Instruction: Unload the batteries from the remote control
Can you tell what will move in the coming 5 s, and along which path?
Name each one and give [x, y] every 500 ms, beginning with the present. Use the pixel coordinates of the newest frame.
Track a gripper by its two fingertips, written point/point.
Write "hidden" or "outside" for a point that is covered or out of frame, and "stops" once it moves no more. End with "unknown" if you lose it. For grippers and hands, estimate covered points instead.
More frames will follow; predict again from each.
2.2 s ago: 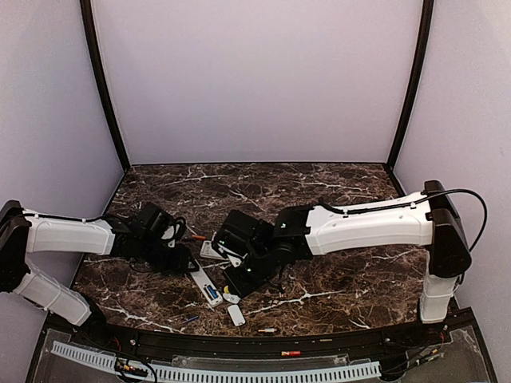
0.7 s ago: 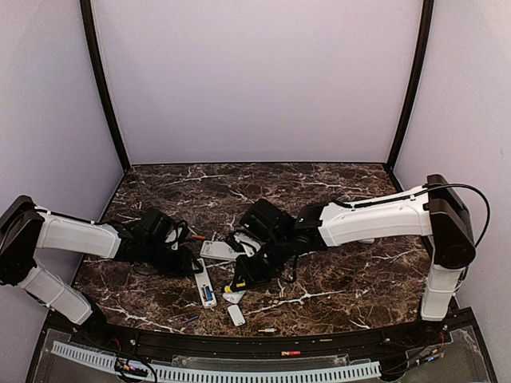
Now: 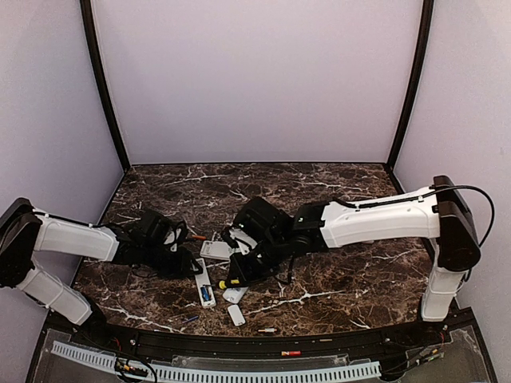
yellow-handled screwdriver: [223, 284] [224, 291] [225, 291] [222, 291] [220, 292] [222, 286] [221, 281] [220, 276] [217, 266] [246, 252] [281, 238]
blue battery: [205, 294] [208, 294] [206, 294] [202, 293] [200, 292] [201, 278] stops
robot's left gripper: [193, 273]/[202, 271] [193, 274]/[202, 271] [194, 275]/[202, 272] [195, 275]/[202, 272] [195, 275]/[202, 272] [195, 275]/[203, 272] [182, 261]/[201, 257] [172, 249]/[194, 244] [163, 234]/[187, 228] [135, 198]/[159, 189] [100, 179]/[128, 171]
robot's right gripper: [228, 286]/[232, 285] [229, 291]/[234, 290] [230, 293]/[234, 292] [227, 291]/[231, 291] [226, 292]/[230, 292] [228, 285]/[232, 284] [228, 282]/[232, 282] [226, 278]/[230, 278] [218, 268]/[222, 267] [263, 235]/[267, 235] [285, 241]/[289, 241]

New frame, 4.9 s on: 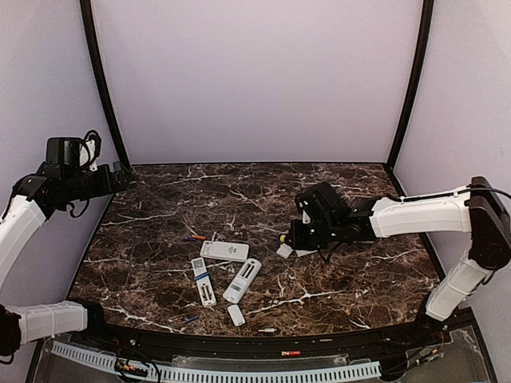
yellow-handled screwdriver: [283, 238] [273, 245] [265, 257] stops
wide white remote with orange batteries: hidden hidden [364, 228] [364, 228] [364, 228] [364, 228] [364, 228] [364, 228] [364, 228] [361, 226] [341, 209]
short white battery cover: hidden hidden [366, 239] [366, 239] [366, 239] [366, 239] [366, 239] [366, 239] [364, 239] [362, 237] [345, 224]
robot's left gripper: [104, 183]/[131, 175] [96, 177]/[125, 171] [95, 179]/[124, 174] [107, 168]/[134, 160] [106, 166]/[133, 158] [107, 166]/[134, 159] [107, 167]/[134, 160] [107, 167]/[134, 160] [107, 167]/[134, 160] [108, 167]/[135, 160] [132, 176]/[152, 166]
robot's right gripper: [287, 240]/[291, 240] [275, 246]/[280, 247] [268, 248]/[290, 249] [313, 214]/[340, 219] [351, 223]/[376, 229] [353, 233]/[375, 238] [354, 233]/[373, 236] [356, 233]/[373, 236] [356, 233]/[372, 236] [357, 234]/[371, 236] [336, 217]/[352, 217]

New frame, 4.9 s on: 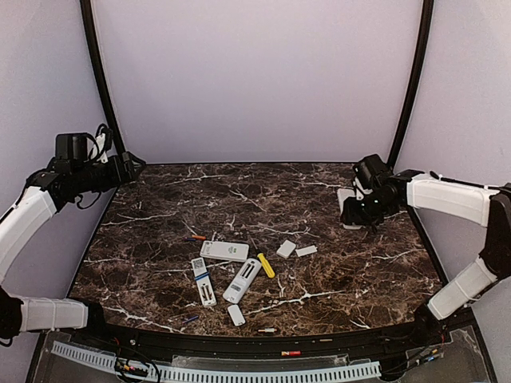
wide white remote with orange batteries: [349, 209] [285, 208] [240, 217] [238, 220] [238, 223] [233, 218] [226, 207] [223, 196] stops
short white battery cover: [352, 224] [294, 226] [254, 234] hidden hidden hidden [243, 220] [241, 208] stops
robot's left gripper: [125, 174]/[146, 165] [179, 193]/[195, 181] [211, 210]/[223, 194] [219, 213]/[226, 203] [223, 215]/[227, 210] [224, 213]/[226, 210] [208, 191]/[209, 188] [205, 187]/[205, 184] stops
robot's right gripper: [342, 219]/[358, 220] [286, 226]/[300, 220] [246, 237]/[258, 226] [242, 239]/[254, 227] [242, 241]/[254, 229] [240, 242]/[266, 222] [256, 194]/[278, 199] [240, 208]/[252, 212] [239, 211]/[247, 214] stops

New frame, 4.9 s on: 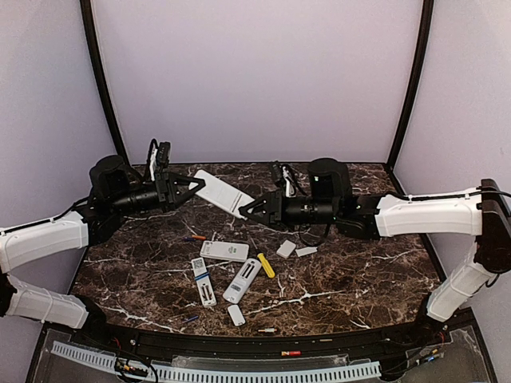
wide white remote with orange batteries: [222, 195] [220, 195] [219, 197] [206, 200] [204, 205] [212, 209] [216, 210] [220, 215] [229, 225] [239, 236] [240, 237]
short white battery cover: [244, 207] [248, 207] [250, 206] [296, 203] hidden hidden [338, 248] stops
robot's left gripper: [203, 186]/[204, 183] [203, 186]/[203, 184] [202, 188]/[203, 186] [185, 192]/[186, 190] [187, 196]/[188, 194] [196, 195]/[198, 193] [200, 198]/[202, 197] [202, 201]/[204, 200] [222, 217]/[225, 215] [227, 223]/[229, 221] [229, 223]/[231, 221]
robot's right gripper: [242, 211]/[247, 214] [247, 210]/[249, 212] [249, 209]/[249, 210] [282, 193]/[283, 193] [332, 221]/[333, 221] [339, 243]/[340, 243] [332, 247]/[344, 247] [321, 225]/[342, 226] [264, 223]/[286, 215] [228, 242]/[251, 227] [227, 242]/[242, 232]

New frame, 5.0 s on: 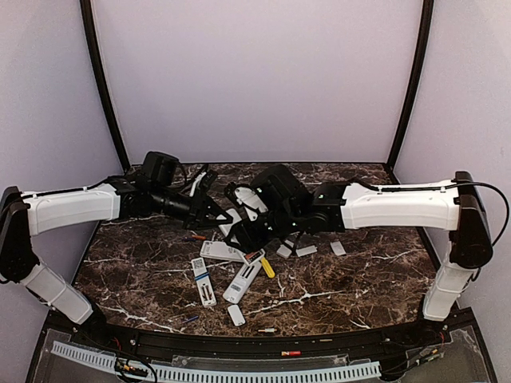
yellow-handled screwdriver: [263, 259] [263, 259] [263, 259] [263, 259] [263, 259] [263, 259] [263, 259] [263, 259] [263, 259] [263, 256] [258, 221]
wide white remote with orange batteries: [240, 237] [264, 245] [291, 267] [290, 275] stops
rounded white battery cover: [236, 315] [236, 315] [236, 315] [236, 315] [236, 315] [236, 315] [236, 315] [236, 315] [236, 315] [237, 318] [240, 331]
robot's left gripper: [229, 223]/[231, 221] [202, 198]/[216, 190] [142, 167]/[165, 163] [141, 172]/[165, 169] [142, 173]/[165, 169] [142, 173]/[165, 169] [142, 174]/[165, 171] [143, 175]/[166, 171] [143, 175]/[166, 171] [143, 175]/[166, 171] [138, 173]/[160, 169]
robot's right gripper: [228, 241]/[242, 232] [251, 245]/[268, 239] [281, 267]/[299, 265] [280, 276]/[298, 275] [276, 274]/[298, 273] [278, 267]/[305, 264] [260, 258]/[274, 255] [262, 268]/[272, 265] [262, 269]/[271, 267] [263, 267]/[267, 265] [263, 232]/[267, 231]

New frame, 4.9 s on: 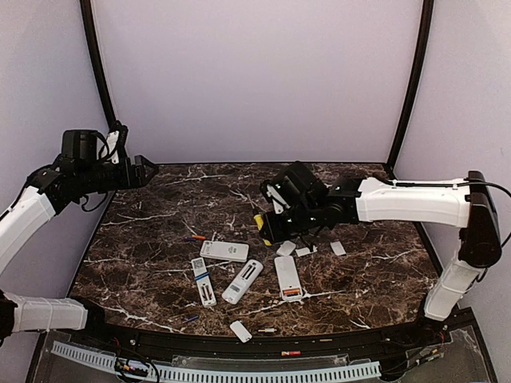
yellow-handled screwdriver: [259, 221] [244, 218] [235, 220] [228, 222] [228, 219] [224, 214] [221, 208] [218, 197] [216, 193] [215, 190] [217, 188]
robot's left gripper: [136, 173]/[159, 169] [185, 194]/[195, 190] [209, 191]/[210, 183] [212, 194]/[214, 189] [215, 197]/[216, 195] [215, 198]/[215, 198] [200, 180]/[200, 180] [193, 169]/[193, 168] [193, 166]/[192, 166] [190, 164]/[190, 164] [183, 160]/[183, 160]
robot's right gripper: [262, 234]/[266, 233] [249, 233]/[252, 232] [238, 233]/[240, 232] [234, 237]/[237, 235] [237, 240]/[240, 238] [236, 240]/[246, 235] [243, 209]/[258, 212] [230, 206]/[240, 210] [222, 202]/[228, 205] stops

